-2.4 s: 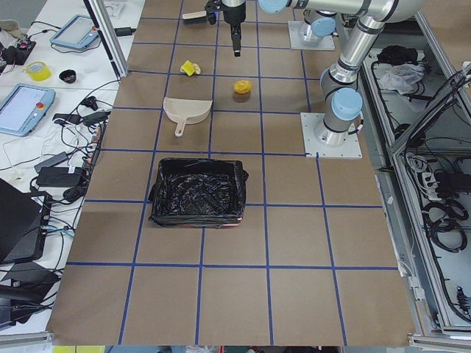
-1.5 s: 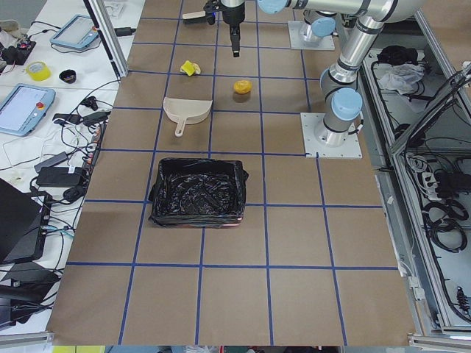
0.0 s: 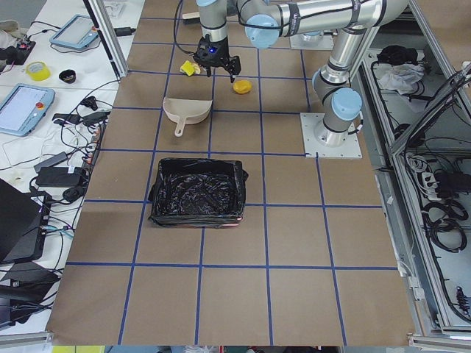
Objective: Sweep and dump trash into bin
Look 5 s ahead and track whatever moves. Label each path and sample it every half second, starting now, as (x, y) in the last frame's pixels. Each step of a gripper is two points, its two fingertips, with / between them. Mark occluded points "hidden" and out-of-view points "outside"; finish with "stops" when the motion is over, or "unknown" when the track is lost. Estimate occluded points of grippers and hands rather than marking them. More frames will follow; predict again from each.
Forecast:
beige dustpan: (187, 113) (187, 113) (187, 113) (187, 113) (185, 112) (183, 110) (181, 108) (182, 102) (184, 94) (186, 88) (186, 88)
hand brush with black bristles: (202, 15) (202, 15) (202, 15) (202, 15) (201, 14) (199, 12) (197, 10) (199, 18) (204, 31) (208, 45) (205, 55)
robot's left gripper: (232, 81)/(211, 75) (212, 101)/(190, 98) (195, 116)/(174, 114) (189, 126)/(169, 124) (187, 130)/(167, 128) (185, 131)/(170, 130) (179, 126)/(171, 125) (174, 105)/(167, 103) stops
robot's right gripper: outside (217, 3)/outside (223, 11)/(218, 5) (223, 12)/(219, 8) (222, 11)/(220, 9) (220, 7)/(219, 5) (218, 3)/(217, 0) (219, 12)/(218, 9) (221, 25)/(221, 22) (223, 47)/(223, 43) (223, 64)/(223, 61)

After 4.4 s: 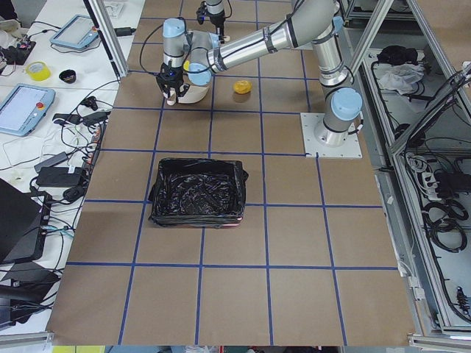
beige dustpan: (186, 88) (186, 88) (186, 88) (186, 87) (186, 87) (186, 86) (204, 92) (221, 98) (234, 103) stops
hand brush with black bristles: (208, 43) (205, 54) (202, 64) (203, 64) (207, 55) (212, 46) (228, 45) (244, 43) (256, 45) (257, 56) (254, 66)
yellow sponge piece: (187, 68) (185, 74) (182, 79) (181, 81) (180, 81) (179, 80) hidden hidden hidden hidden hidden
robot's left gripper: (177, 103)/(170, 101) (177, 103)/(170, 101) (176, 103)/(169, 101) (176, 103)/(169, 101) (176, 103)/(169, 101) (176, 101)/(169, 99) (189, 112)/(182, 110) (217, 118)/(210, 116) (234, 119)/(227, 118) stops
robot's right gripper: (223, 44)/(223, 40) (223, 62)/(224, 59) (217, 75)/(218, 72) (217, 84)/(217, 82) (221, 74)/(221, 72) (230, 51)/(230, 48) (251, 37)/(251, 33) (272, 41)/(273, 36) (280, 53)/(282, 49) (279, 56)/(281, 52) (280, 65)/(281, 61)

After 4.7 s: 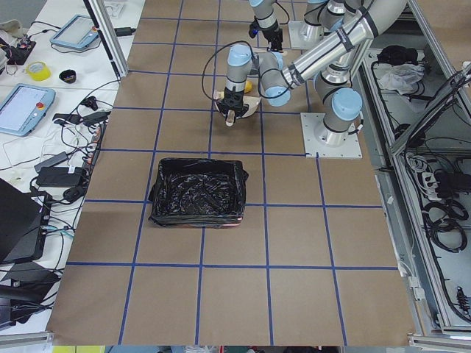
beige dustpan: (236, 105) (236, 105) (235, 104) (235, 104) (232, 98) (228, 92) (225, 86) (214, 94) (203, 103) (196, 128) (189, 154)
hand brush with black bristles: (258, 60) (252, 70) (245, 79) (239, 89) (231, 71) (223, 53) (215, 34) (211, 21) (207, 8) (207, 10) (207, 12)
orange potato-like lump: (242, 87) (243, 91) (243, 95) (244, 98) (242, 92) (240, 85) (238, 78) (230, 84) (223, 92) (217, 120) (211, 147)
robot's left gripper: (234, 122)/(227, 121) (233, 122)/(226, 120) (233, 122)/(226, 120) (231, 121)/(224, 120) (231, 121)/(224, 120) (232, 121)/(225, 120) (224, 106)/(216, 105) (211, 105)/(203, 104) (206, 126)/(197, 125) (203, 156)/(193, 155) (189, 186)/(179, 184)
robot's right gripper: (279, 59)/(281, 55) (279, 71)/(280, 67) (273, 87)/(274, 84) (265, 92)/(265, 89) (266, 88)/(266, 84) (267, 71)/(267, 67) (244, 41)/(245, 37) (227, 12)/(227, 9) (227, 7)/(227, 5) (228, 13)/(228, 11) (228, 16)/(228, 14)

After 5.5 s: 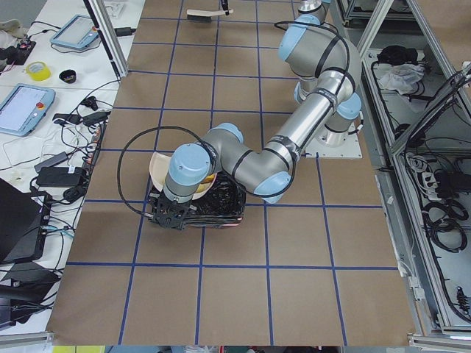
beige dustpan: (182, 182) (177, 183) (171, 177) (164, 172) (157, 173) (150, 173) (158, 163) (168, 142) (178, 115) (183, 100) (179, 103)
pale curved peel piece: (197, 188) (191, 194) (190, 188) (194, 181) (198, 179) stops
orange potato-like lump: (205, 177) (201, 184) (210, 181) (219, 177) (221, 180) stops
robot's left gripper: (174, 214)/(164, 211) (157, 217)/(148, 211) (149, 199)/(143, 190) (139, 180)/(134, 169) (129, 168)/(128, 157) (128, 158)/(129, 146) (135, 152)/(133, 141) (142, 135)/(136, 126) (159, 116)/(151, 111) (174, 116)/(166, 114) (177, 121)/(169, 119)
robot's right gripper: (227, 17)/(227, 15) (225, 17)/(225, 12) (216, 0)/outside outside outside outside stops

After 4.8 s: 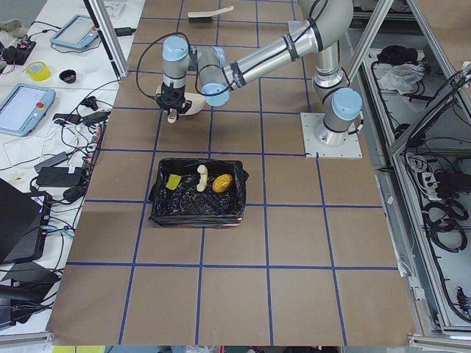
beige dustpan: (180, 101) (178, 105) (175, 108) (180, 108) (183, 108) (183, 109) (184, 110) stops
robot's left gripper: (177, 119)/(169, 117) (174, 124)/(166, 123) (175, 125)/(168, 124) (181, 124)/(173, 124) (181, 125)/(174, 125) (181, 126)/(173, 125) (182, 126)/(175, 125) (183, 124)/(169, 122) (177, 107)/(165, 99) (182, 80)/(175, 64) (200, 72)/(197, 55)

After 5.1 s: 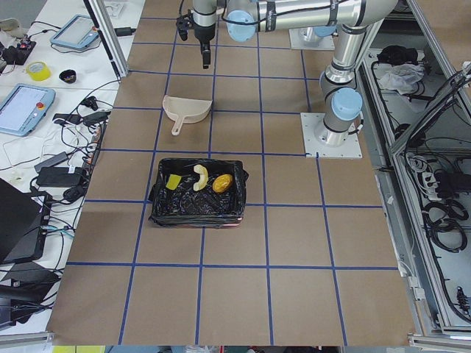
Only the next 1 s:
robot's left gripper: (204, 69)/(201, 53) (216, 59)/(215, 44) (220, 58)/(219, 42)

